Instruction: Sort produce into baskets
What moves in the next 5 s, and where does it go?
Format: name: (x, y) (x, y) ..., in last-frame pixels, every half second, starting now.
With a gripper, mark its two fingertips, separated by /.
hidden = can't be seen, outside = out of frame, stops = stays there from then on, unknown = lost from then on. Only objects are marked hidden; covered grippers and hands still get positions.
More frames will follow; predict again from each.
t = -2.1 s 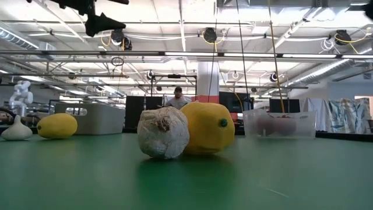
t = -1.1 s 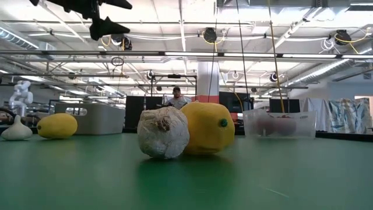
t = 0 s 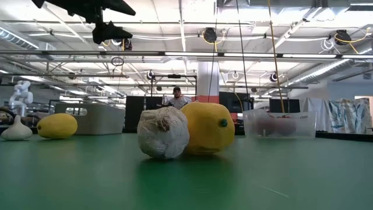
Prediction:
red tomato: hidden hidden hidden hidden hidden (321, 78) (297, 92) (292, 110) (290, 119) (288, 124) (288, 125)
robot's right gripper: outside outside outside outside outside (308, 85)/(328, 87) (286, 99)/(305, 99) (282, 119)/(298, 116) (280, 121)/(300, 117) (277, 116)/(297, 114) (246, 74)/(264, 83)

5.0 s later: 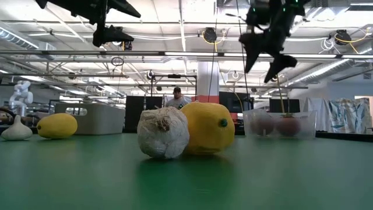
red tomato: hidden hidden hidden hidden hidden hidden hidden hidden (313, 39) (267, 67) (265, 88)
robot's left gripper: (134, 39)/(140, 16) (133, 42)/(136, 21) (133, 41)/(134, 18) (135, 36)/(136, 8) (136, 31)/(139, 0) (135, 28)/outside (135, 29)/outside (135, 30)/outside (136, 30)/(140, 1) (132, 53)/(135, 32) (135, 54)/(140, 35)
robot's right gripper: (246, 74)/(264, 83) (289, 40)/(317, 59) outside outside outside outside outside outside (287, 42)/(310, 52) (254, 72)/(272, 75) (257, 102)/(273, 100)

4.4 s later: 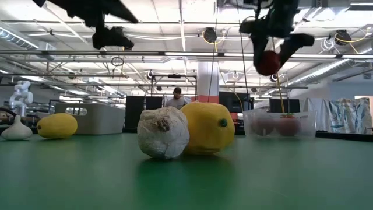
red tomato: (268, 63) (266, 83) (264, 104) (268, 125) stops
yellow lemon: (57, 126) (57, 126) (57, 126) (57, 126) (57, 126) (57, 126) (57, 126) (57, 126) (69, 103) (88, 80) (107, 72)
robot's left gripper: (134, 46)/(137, 23) (133, 55)/(138, 36) (140, 47)/(147, 28) (139, 48)/(147, 30) (132, 58)/(139, 41) (83, 98)/(100, 89) (62, 116)/(80, 113) (55, 131)/(72, 132) (54, 130)/(63, 131) (104, 70)/(113, 67) (107, 75)/(116, 75)
robot's right gripper: (257, 67)/(276, 71) (256, 98)/(272, 96) (257, 114)/(271, 111) (258, 115)/(274, 111) (246, 95)/(262, 98) (229, 71)/(246, 82) (223, 65)/(239, 78) (217, 63)/(233, 76) (218, 63)/(233, 76) (210, 59)/(226, 73) (207, 52)/(224, 69)

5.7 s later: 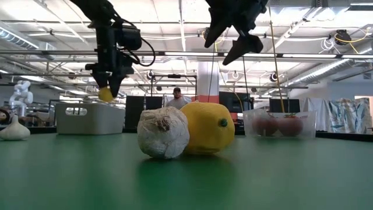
yellow lemon with green stem: (205, 128) (205, 128) (205, 128) (205, 128) (205, 128) (205, 128) (205, 128) (204, 128) (195, 112) (173, 72) (150, 32)
white garlic bulb: (163, 132) (163, 132) (163, 132) (163, 132) (163, 132) (160, 132) (146, 131) (132, 131) (122, 130) (120, 130) (117, 131)
robot's left gripper: (105, 94)/(115, 96) (109, 94)/(121, 93) (155, 63)/(156, 49) (186, 5)/outside outside (240, 53)/(236, 24) (231, 103)/(217, 98) (222, 131)/(206, 137) (220, 133)/(205, 139) (215, 70)/(209, 65) (157, 37)/(156, 35)
robot's right gripper: (206, 48)/(223, 65) (206, 47)/(223, 64) (208, 31)/(232, 56) outside/(302, 36) outside outside outside outside outside outside outside/(298, 10)

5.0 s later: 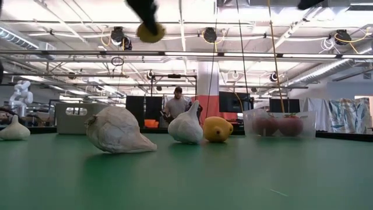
yellow lemon with green stem: (150, 32) (103, 85) (91, 109) hidden hidden hidden hidden hidden hidden hidden hidden
robot's left gripper: (157, 37)/(156, 35) (107, 88)/(110, 89) (91, 101)/(98, 103) (89, 101)/(101, 102) (140, 83)/(150, 75) (172, 90)/(180, 82) (216, 99)/(220, 101) (222, 116)/(226, 120) (220, 122)/(223, 126) (213, 124)/(217, 128) (208, 125)/(213, 129)
robot's right gripper: outside/(298, 10) (224, 2)/(247, 31) (202, 25)/(222, 44) (213, 50)/(223, 62) (233, 56)/(244, 67) (266, 44)/(277, 55) (304, 42)/(310, 49) (343, 41)/(345, 44) (338, 41)/(340, 43) (332, 40)/(334, 43) (325, 42)/(328, 44)

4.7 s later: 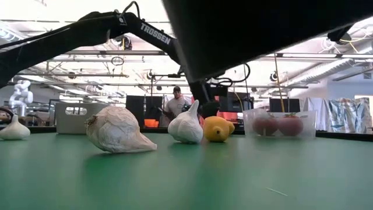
yellow lemon: (224, 128) (223, 128) (222, 128) (222, 128) (222, 128) (222, 128) (211, 114) (192, 89) (177, 70) (168, 61) (160, 53)
robot's left gripper: (212, 125)/(216, 129) (212, 118)/(217, 121) (182, 81)/(189, 81) (144, 41)/(152, 36) (123, 29)/(134, 20) (123, 36)/(134, 28) (122, 36)/(133, 29) (105, 46)/(117, 38) (140, 66)/(151, 44) (158, 71)/(168, 45) (161, 65)/(169, 44)
robot's right gripper: (332, 40)/(334, 43) (321, 44)/(323, 46) (262, 49)/(265, 51) (215, 83)/(222, 87) (211, 112)/(222, 113) (218, 132)/(229, 131) (217, 133)/(225, 132) (200, 103)/(206, 106) (167, 66)/(172, 73) (160, 57)/(165, 65) (156, 54)/(161, 62)

